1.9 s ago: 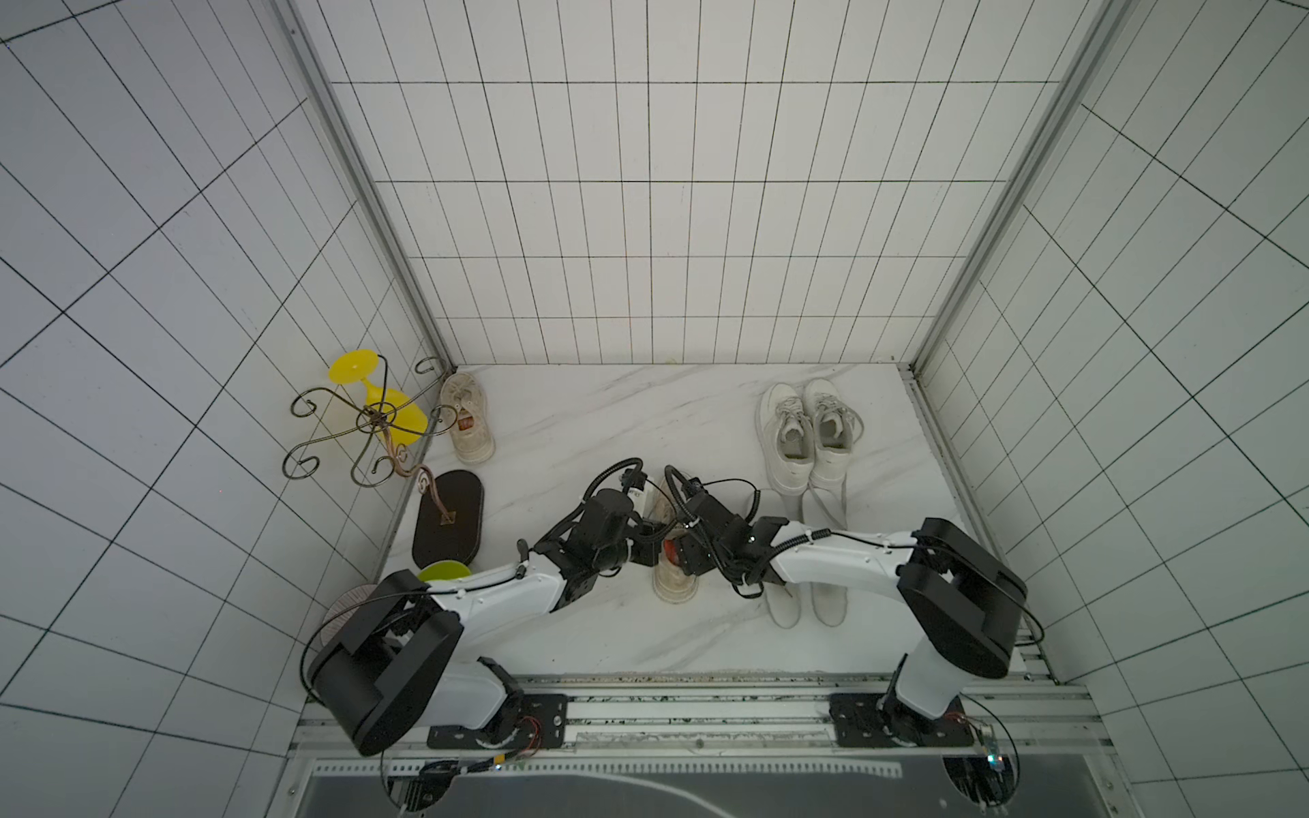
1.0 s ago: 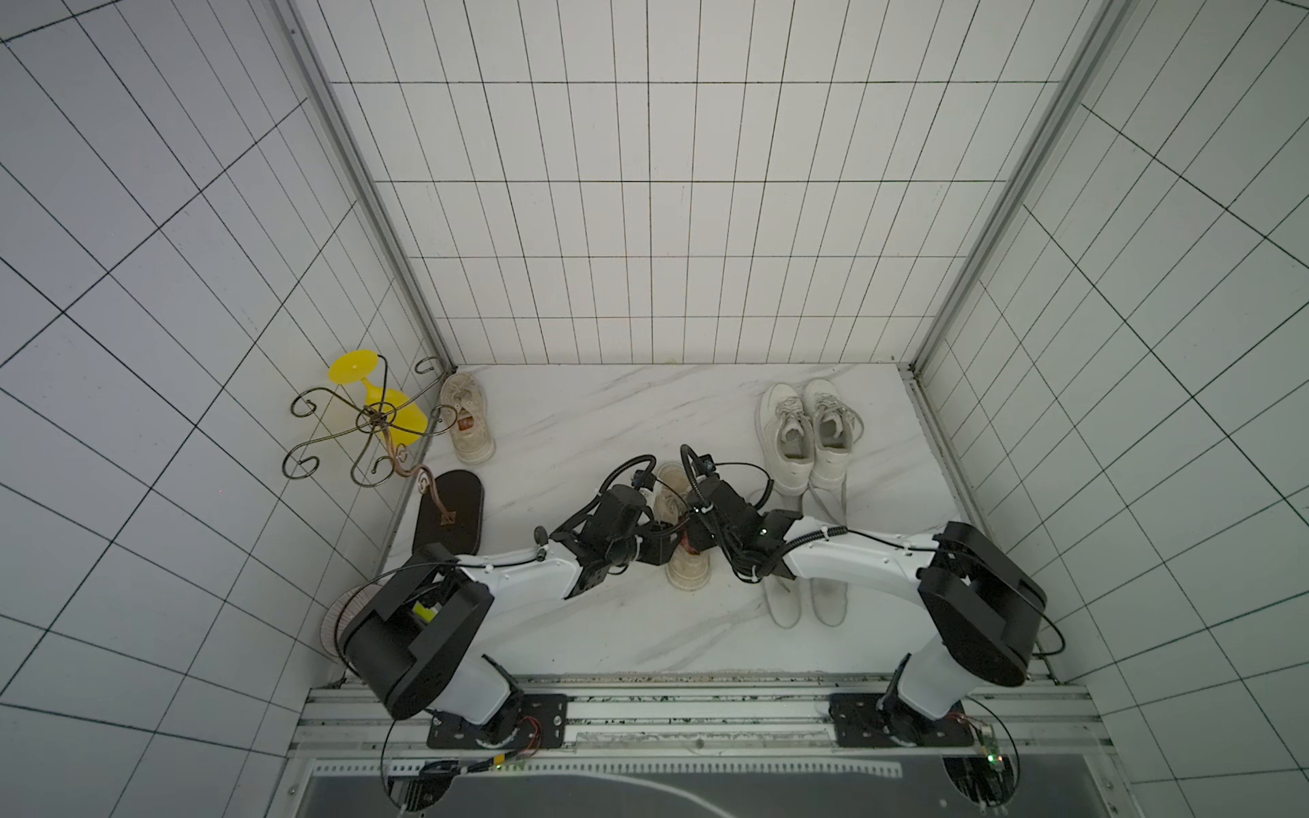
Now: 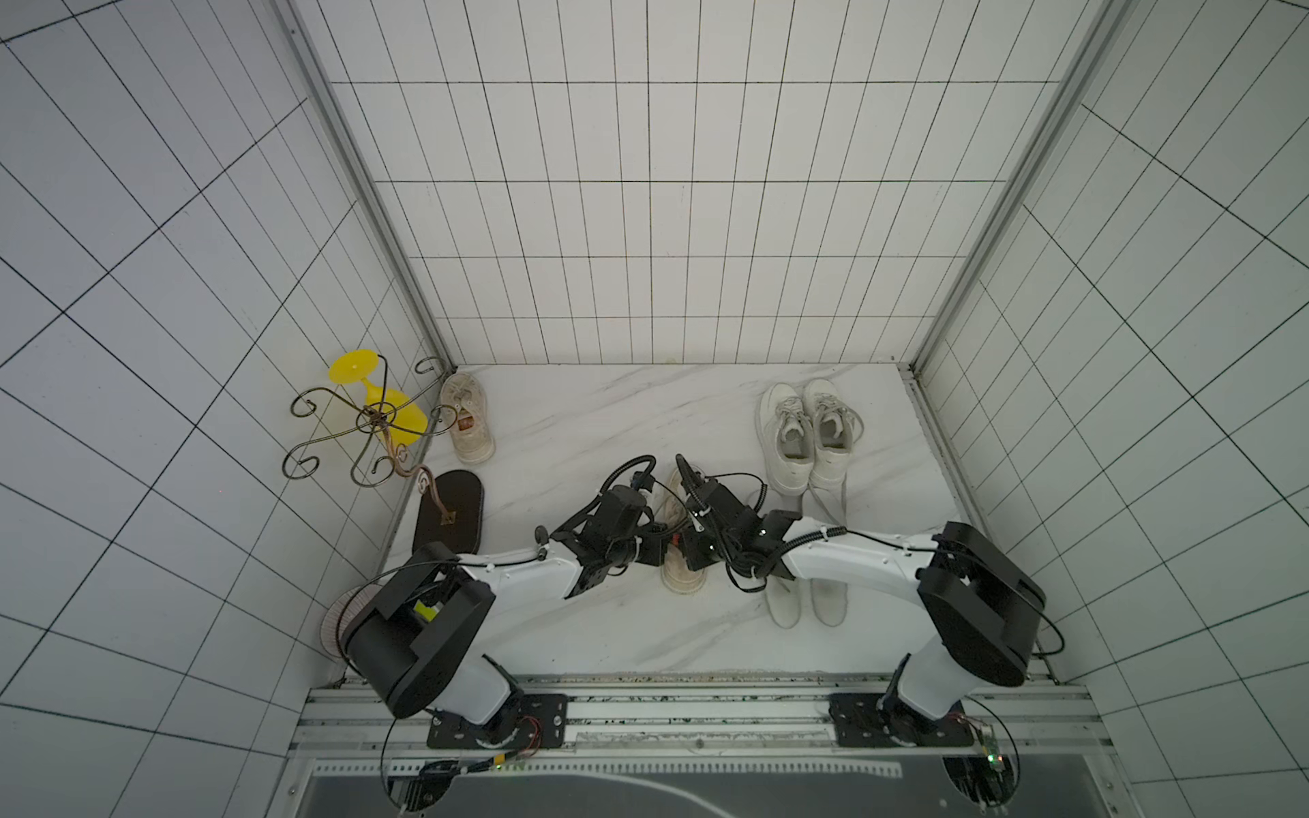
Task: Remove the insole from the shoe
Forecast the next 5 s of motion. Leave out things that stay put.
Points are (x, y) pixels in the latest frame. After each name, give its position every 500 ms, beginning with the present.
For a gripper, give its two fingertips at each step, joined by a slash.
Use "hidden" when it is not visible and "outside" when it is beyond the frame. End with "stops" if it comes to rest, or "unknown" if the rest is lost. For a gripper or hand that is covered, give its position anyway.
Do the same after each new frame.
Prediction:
beige sneaker: (679, 532) (679, 531) (678, 528) (674, 524) (677, 524) (689, 519) (700, 513) (697, 511) (689, 515) (672, 530) (669, 532)
right gripper: (679, 540)/(687, 556) (675, 537)/(684, 552) (667, 535)/(675, 549) (662, 532)/(670, 544) (671, 532)/(679, 544) (685, 526)/(691, 538) (700, 524)/(704, 538) (703, 522)/(708, 537) (698, 522)/(704, 538) (683, 532)/(689, 547) (683, 536)/(689, 550)

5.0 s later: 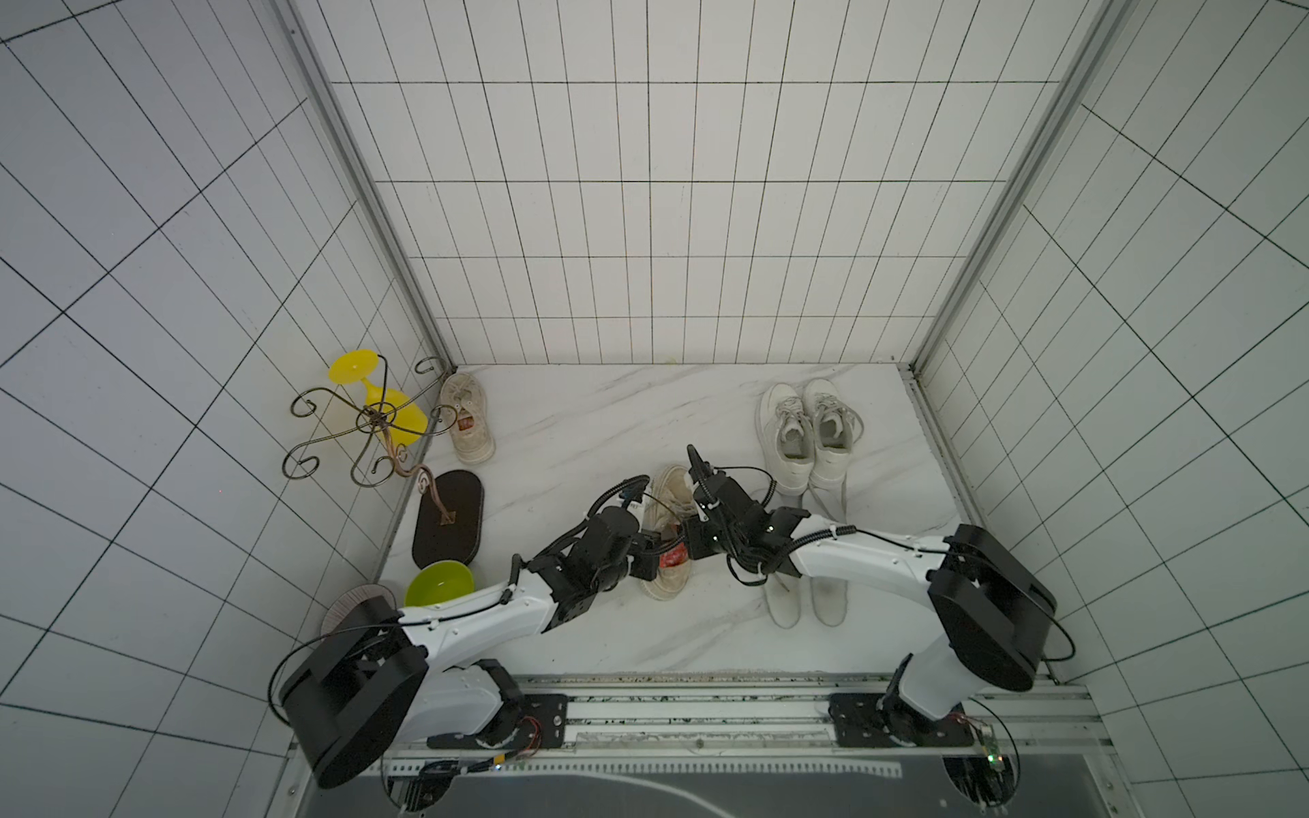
beige sneaker: (669, 532) (667, 536) (663, 536) (659, 537) (655, 539) (661, 532) (678, 516) (674, 516) (663, 508) (680, 470) (708, 438)
orange insole: (671, 542) (669, 546) (667, 546) hidden hidden hidden (677, 527) (681, 519) (706, 507) (777, 490) (796, 500)
left gripper: (661, 552)/(652, 558) (659, 558)/(650, 564) (657, 560)/(648, 566) (653, 562)/(645, 568) (650, 563)/(642, 570) (653, 558)/(645, 564) (664, 543)/(656, 549) (662, 536)/(653, 541) (661, 519)/(650, 524) (681, 479)/(671, 483) (705, 444)/(696, 448)
right gripper: (683, 536)/(689, 550) (673, 546)/(679, 558) (669, 548)/(675, 560) (662, 551)/(669, 562) (656, 554)/(662, 563) (662, 551)/(668, 560) (683, 543)/(687, 551) (694, 543)/(698, 551) (721, 539)/(726, 546) (780, 526)/(786, 531) (796, 537)/(803, 541)

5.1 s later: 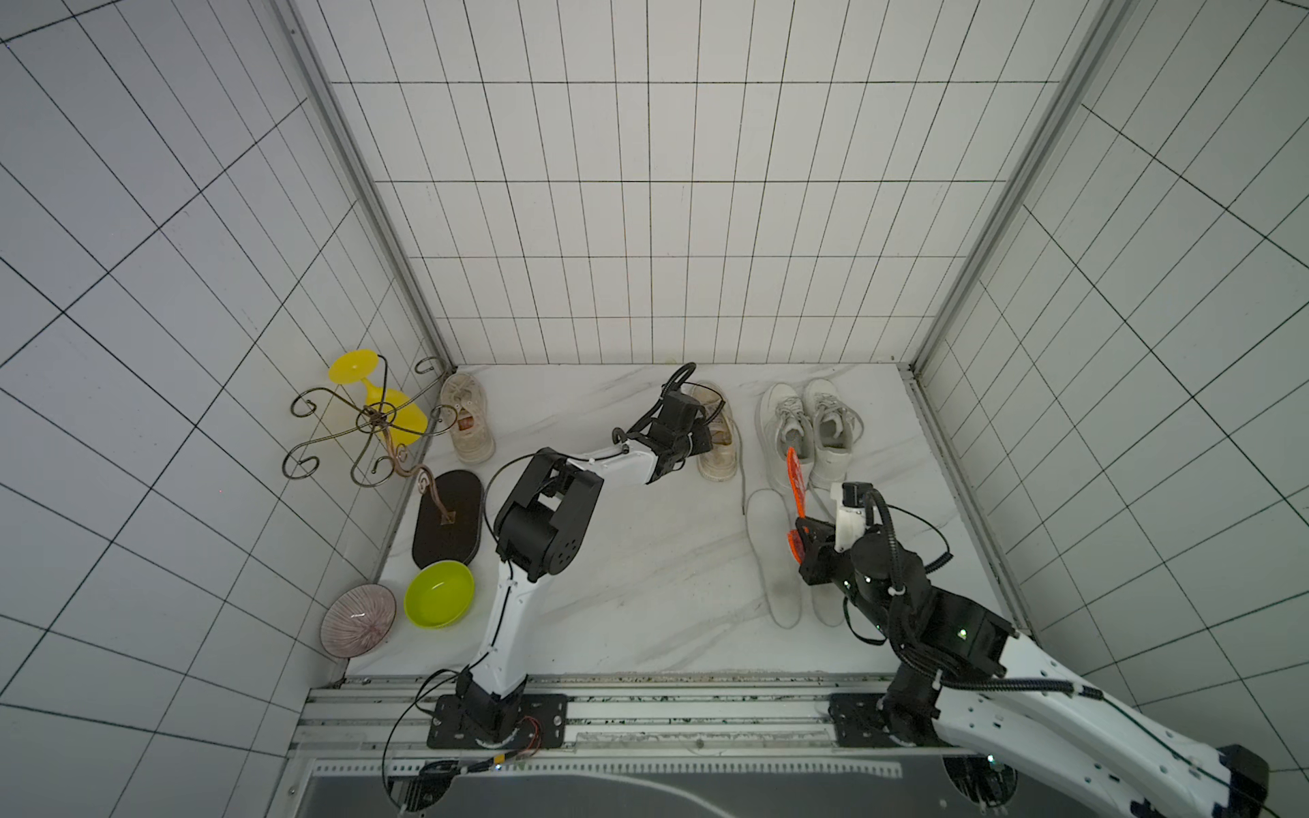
orange insole: (798, 503) (775, 521) (751, 542) (733, 535) (720, 546) stops
beige sneaker: (466, 417) (466, 417) (466, 417) (466, 417) (466, 417) (466, 417) (466, 417) (466, 417) (480, 417) (493, 417) (527, 435)
left gripper: (710, 438)/(701, 442) (710, 431)/(700, 438) (619, 469)/(604, 485) (596, 480)/(580, 498) (593, 481)/(576, 499) (596, 463)/(578, 482) (582, 432)/(565, 450) (554, 399)/(538, 417) (548, 407)/(533, 420) (542, 415)/(529, 423) (562, 441)/(550, 447)
right gripper: (798, 540)/(804, 544) (773, 552)/(779, 556) (742, 578)/(749, 582) (725, 571)/(731, 575) (703, 582)/(713, 593) (705, 548)/(717, 572) (717, 532)/(730, 562) (728, 546)/(744, 579) (734, 546)/(751, 581) stops

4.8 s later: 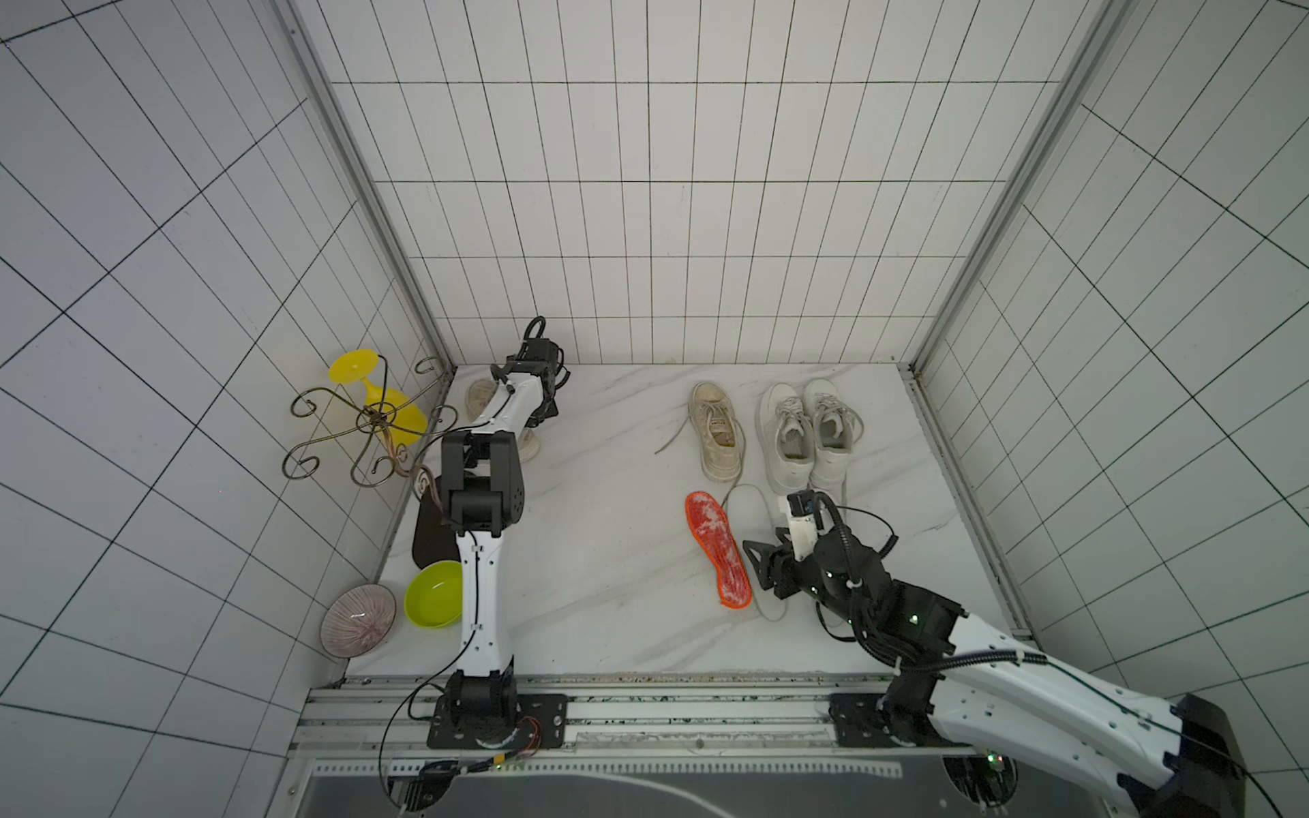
orange insole: (718, 548) (718, 548) (718, 548) (718, 548) (729, 556) (742, 566) (756, 577) stops
beige sneaker: (501, 417) (566, 461) (625, 529) (644, 546) (655, 553) (666, 561) (677, 569) stops
white insole: (759, 552) (759, 552) (759, 552) (759, 552) (767, 555) (777, 560) (787, 564) stops
left gripper: (538, 419)/(526, 425) (599, 474)/(587, 480) (656, 550)/(642, 555) (662, 548)/(644, 561) (662, 554)/(645, 566) (664, 566)/(650, 575) (666, 578)/(654, 585) stops
right gripper: (744, 546)/(761, 585) (744, 548)/(759, 587) (744, 556)/(756, 592) (731, 548)/(740, 583) (722, 539)/(732, 573) (713, 530)/(726, 562) (705, 521)/(721, 552) (700, 525)/(717, 556) (695, 532)/(714, 562) stops

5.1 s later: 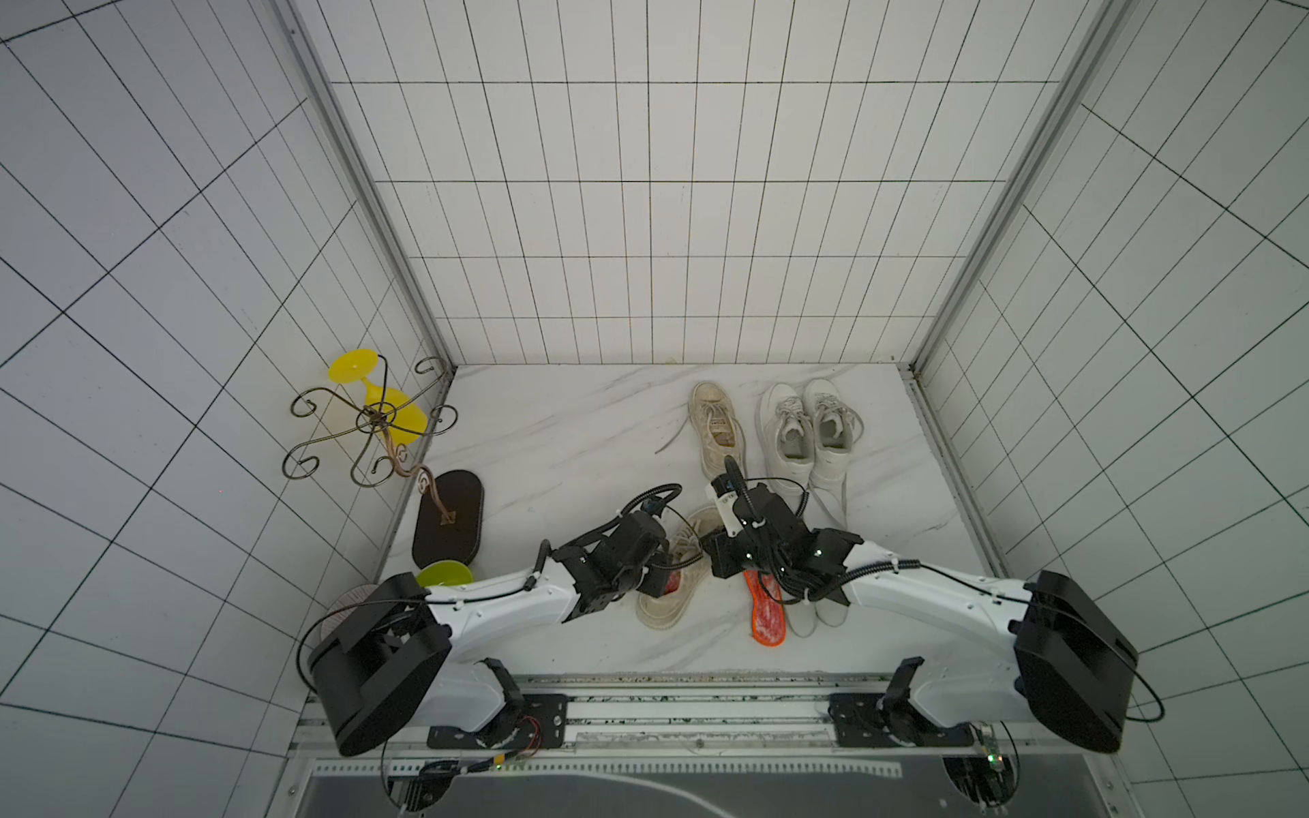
beige sneaker: (679, 569) (663, 554) (659, 546) (656, 543) (653, 542) (656, 546) (668, 556) (671, 560) stops
left gripper: (667, 581)/(654, 587) (646, 569)/(634, 573) (640, 560)/(628, 564) (640, 559)/(628, 563) (639, 558)/(627, 562) (642, 563)/(629, 567) (650, 572)/(638, 576) (653, 577)/(641, 581) stops
right gripper: (701, 538)/(716, 571) (712, 532)/(724, 566) (724, 521)/(736, 558) (761, 506)/(768, 544) (793, 495)/(794, 533) (787, 497)/(788, 531) (739, 512)/(747, 540) (719, 519)/(729, 547) (699, 527)/(711, 554) (695, 526)/(706, 550) (718, 503)/(724, 519)

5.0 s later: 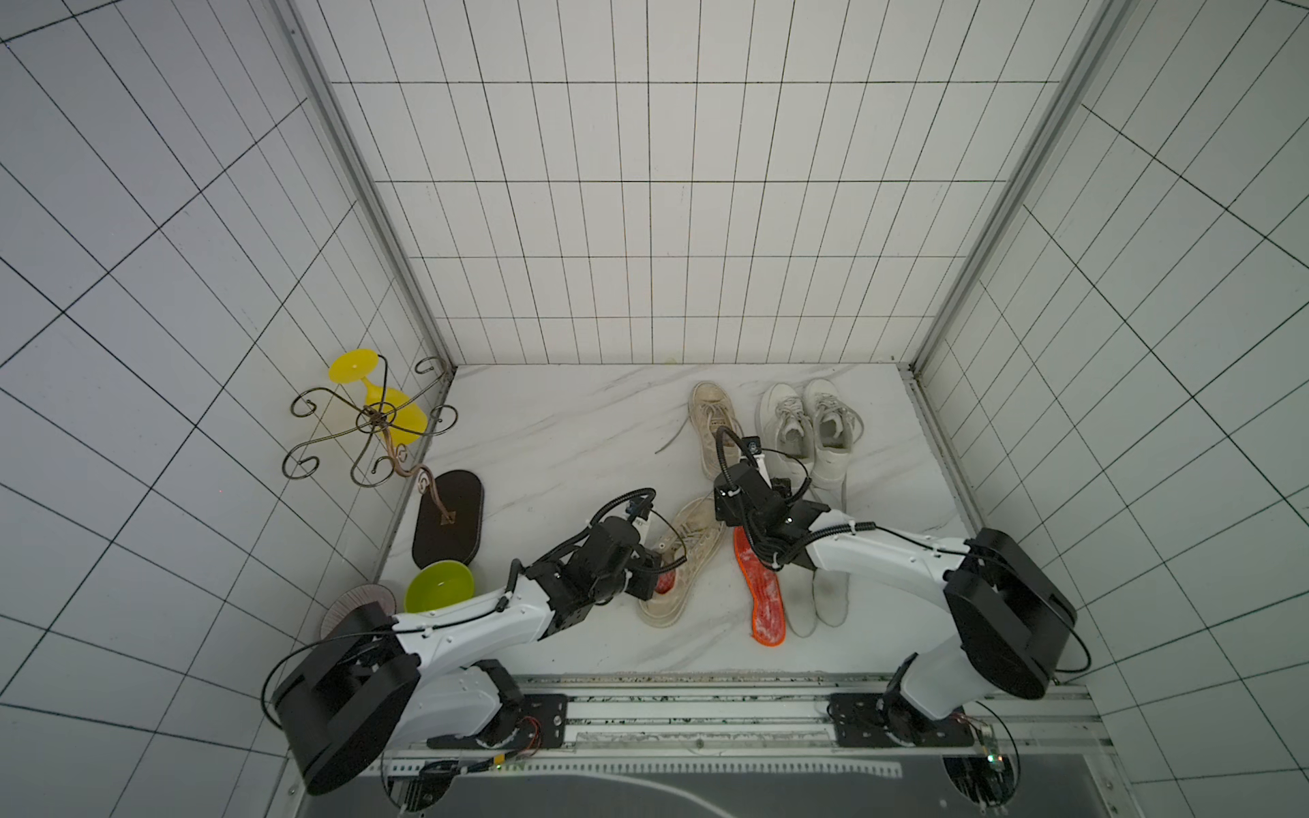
beige sneaker: (681, 562) (681, 560) (667, 554) (657, 548) (675, 552) (674, 547) (674, 542) (671, 544) (681, 554) stops
right gripper: (718, 503)/(724, 519) (763, 472)/(767, 487) (767, 472)/(769, 489) (691, 513)/(704, 544) (683, 532)/(697, 560) (684, 540)/(697, 569) (694, 537)/(704, 567) (695, 538)/(708, 569) (677, 556)/(693, 583) (679, 564)/(693, 589) (688, 558)/(699, 580)

